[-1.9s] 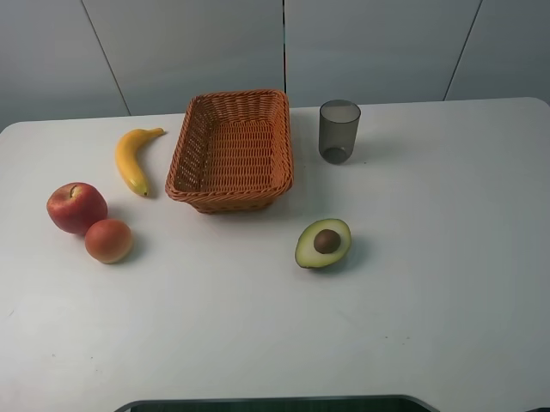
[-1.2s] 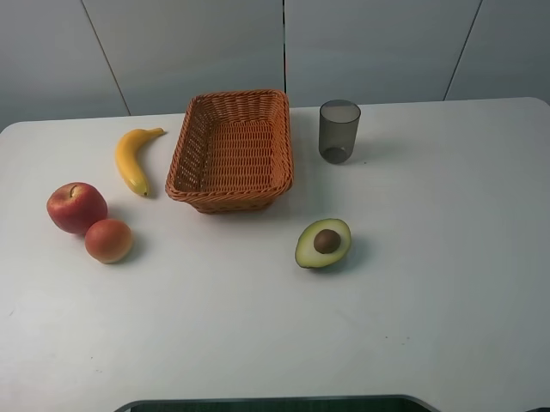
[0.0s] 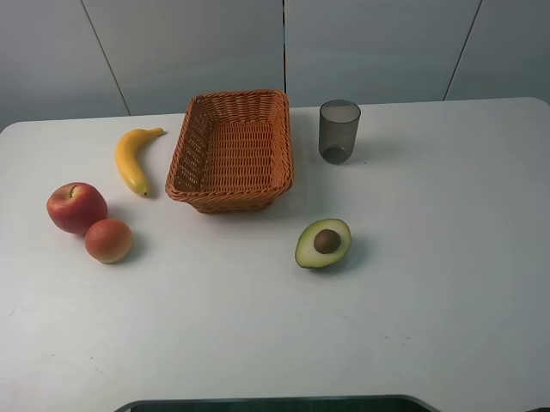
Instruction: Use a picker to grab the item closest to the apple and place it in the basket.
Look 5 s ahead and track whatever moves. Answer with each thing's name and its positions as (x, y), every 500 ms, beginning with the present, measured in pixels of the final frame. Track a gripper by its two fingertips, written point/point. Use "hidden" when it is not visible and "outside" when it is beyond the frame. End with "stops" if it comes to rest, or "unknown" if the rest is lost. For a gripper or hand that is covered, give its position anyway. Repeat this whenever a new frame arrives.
black robot gripper: outside outside outside outside (99, 243)/(129, 191) (98, 246)/(130, 195) (100, 249)/(135, 201) (93, 253)/(130, 205) (84, 261)/(123, 214) (96, 264)/(132, 218) (98, 266)/(133, 222)

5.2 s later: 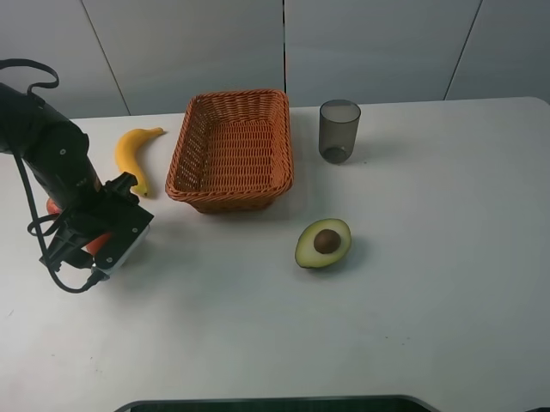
orange-red peach: (109, 240) (109, 240) (110, 239) (110, 234) (106, 221) (131, 205) (159, 170) (190, 147) (223, 136) (235, 144) (243, 150)
black robot gripper: (98, 267)/(133, 223) (101, 260)/(127, 229) (102, 259)/(128, 228) (103, 254)/(128, 223) (100, 242)/(123, 208) (135, 230)/(143, 189) (178, 186)/(172, 153) (205, 157)/(207, 136) (226, 144)/(243, 132) (228, 145)/(252, 138) (225, 131)/(248, 120)

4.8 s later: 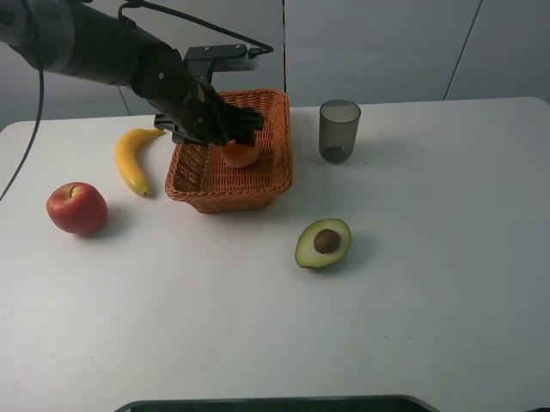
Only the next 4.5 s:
black robot gripper: (225, 145)/(255, 141) (225, 109)/(236, 88) (87, 87)/(91, 70) outside outside outside outside outside outside outside

